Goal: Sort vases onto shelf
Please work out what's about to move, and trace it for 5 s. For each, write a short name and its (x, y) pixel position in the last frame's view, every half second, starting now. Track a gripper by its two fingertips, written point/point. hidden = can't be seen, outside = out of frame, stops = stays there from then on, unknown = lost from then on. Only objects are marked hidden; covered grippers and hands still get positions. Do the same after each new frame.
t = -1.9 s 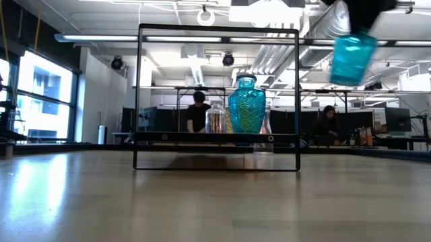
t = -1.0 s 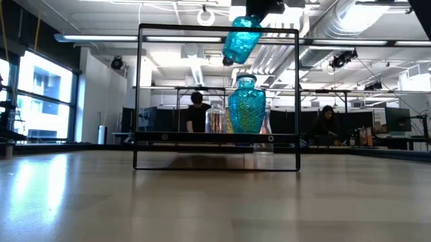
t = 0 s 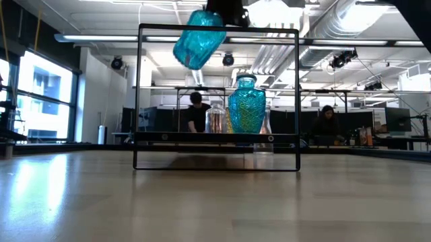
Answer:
teal square glass vase: (200, 38) (207, 57) (215, 75) (220, 88) (221, 97) (219, 104) (215, 99) (213, 97) (218, 107) stops
robot's right gripper: (210, 18)/(213, 27) (205, 53)/(209, 60) (222, 65)/(225, 70) (221, 61)/(224, 67) (223, 72)/(225, 78) (221, 81)/(223, 86) (221, 80)/(224, 88) (210, 65)/(213, 73) (210, 68)/(213, 76) (212, 50)/(215, 58) (212, 45)/(212, 45)

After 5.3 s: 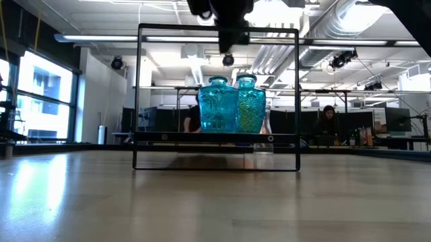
teal square glass vase: (218, 107) (218, 107) (218, 108) (218, 109) (217, 109) (216, 109) (211, 109) (207, 110) (207, 110) (209, 110) (212, 111)
robot's right gripper: (223, 52)/(223, 52) (222, 79)/(222, 79) (219, 90)/(219, 90) (217, 91)/(217, 91) (229, 89)/(229, 89) (241, 97)/(241, 97) (225, 97)/(225, 97) (213, 81)/(213, 81) (193, 84)/(193, 84) (196, 89)/(196, 89) (199, 93)/(199, 93)

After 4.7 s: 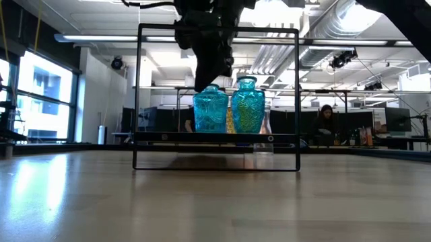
robot's left gripper: outside outside outside outside outside outside outside outside (139, 0)/(139, 0) outside outside
robot's right gripper: (198, 92)/(198, 92) (199, 94)/(199, 94) (198, 92)/(198, 92) (213, 96)/(213, 96) (212, 99)/(212, 99) (211, 99)/(211, 99) (222, 29)/(222, 29) outside (338, 14)/(338, 14) (366, 13)/(366, 13) (363, 14)/(363, 14)

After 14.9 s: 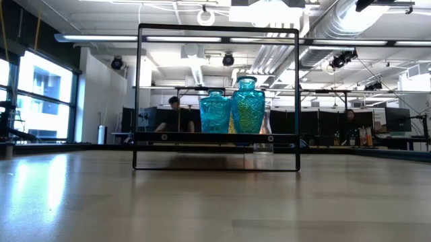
yellow ribbed glass vase: hidden hidden (62, 2) (88, 2) (124, 4) (147, 26) (164, 55) (174, 81) (181, 96) (186, 101) (187, 107)
robot's left gripper: outside outside outside outside outside (134, 7)/outside (149, 39)/(153, 35) (163, 64)/(167, 61) (171, 81)/(174, 78) (177, 81)/(182, 78) (175, 88)/(179, 85)

